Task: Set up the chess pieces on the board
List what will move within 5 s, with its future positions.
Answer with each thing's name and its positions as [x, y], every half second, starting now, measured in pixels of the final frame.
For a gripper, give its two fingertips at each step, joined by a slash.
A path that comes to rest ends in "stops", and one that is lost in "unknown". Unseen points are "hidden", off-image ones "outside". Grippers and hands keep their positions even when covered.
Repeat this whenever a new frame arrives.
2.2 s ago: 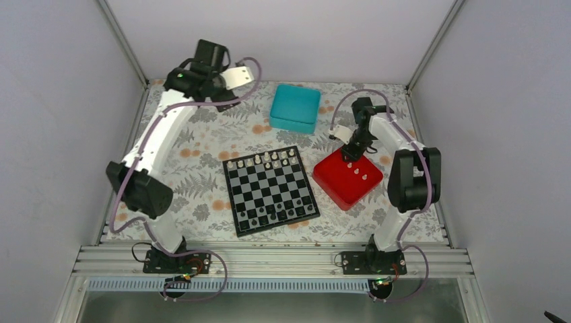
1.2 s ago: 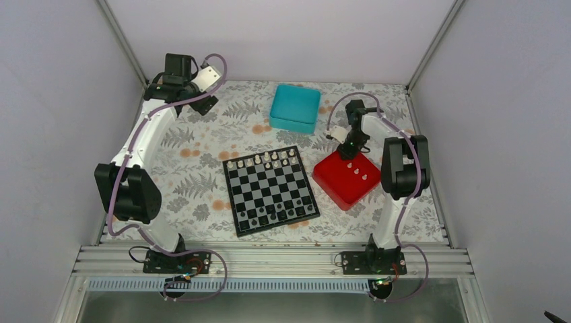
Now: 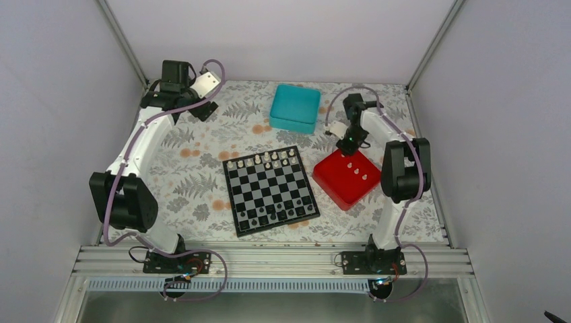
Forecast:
robot's left gripper: [193, 84]/[214, 105] [184, 86]/[207, 106] [182, 92]/[205, 112] [180, 96]/[203, 114] [178, 99]/[201, 117] [178, 100]/[201, 118] [179, 100]/[202, 118] [180, 95]/[204, 114] [187, 96]/[210, 114] stops
robot's right gripper: [344, 153]/[345, 152] [300, 137]/[300, 135] [246, 168]/[246, 166] [237, 175]/[237, 174] [235, 175]/[235, 173] [235, 174]/[234, 170] [235, 172]/[235, 163] [313, 125]/[317, 113] [349, 160]/[353, 150] [349, 165]/[353, 158] [351, 166]/[354, 159]

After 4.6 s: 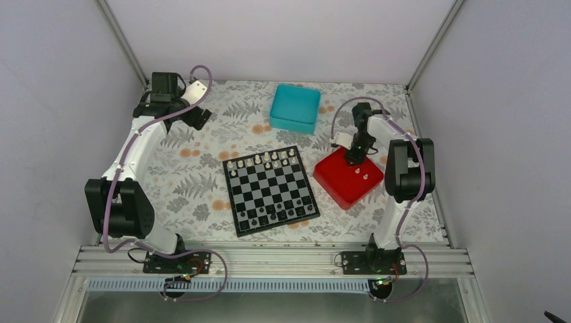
white pawn: [350, 165] [350, 165] hidden [350, 165] hidden hidden hidden hidden hidden hidden [243, 171]
robot's right gripper: [350, 165]/[353, 158] [351, 165]/[354, 160] [351, 167]/[353, 163] [351, 164]/[352, 163] [299, 132]/[299, 130] [256, 170]/[256, 168] [246, 172]/[245, 170] [242, 172]/[242, 170] [244, 171]/[243, 169] [245, 172]/[244, 168] [247, 163]/[245, 155]

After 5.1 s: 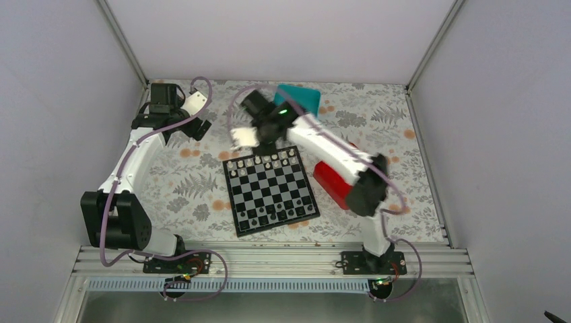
robot's right gripper: [257, 151]/[256, 141] [352, 159]/[356, 149] [358, 170]/[362, 162] [357, 173]/[361, 166] [361, 171]/[362, 169] [335, 139]/[336, 138] [268, 153]/[268, 151] [256, 167]/[255, 165] stops

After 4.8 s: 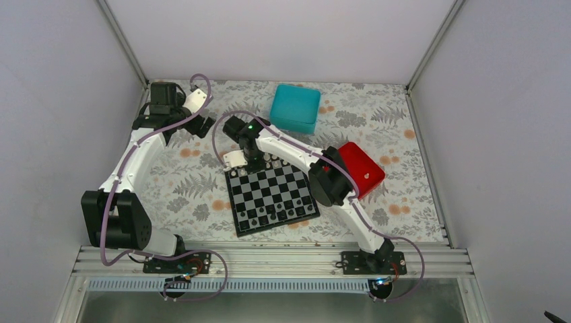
robot's right gripper: [253, 170]/[252, 166] [280, 157]/[280, 148] [354, 176]/[357, 168] [365, 177]/[371, 168] [367, 179]/[371, 172] [367, 178]/[369, 175] [366, 169]/[367, 167] [299, 136]/[299, 134] [263, 165]/[263, 163] stops

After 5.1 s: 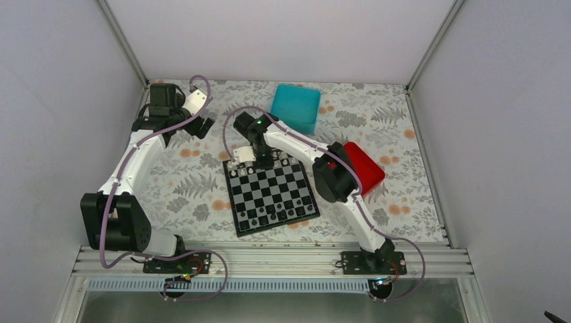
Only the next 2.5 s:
robot's right gripper: [262, 166]/[262, 165] [262, 166]/[262, 164] [262, 167]/[262, 165] [262, 169]/[261, 164] [262, 162]/[260, 154] [326, 104]/[344, 75]

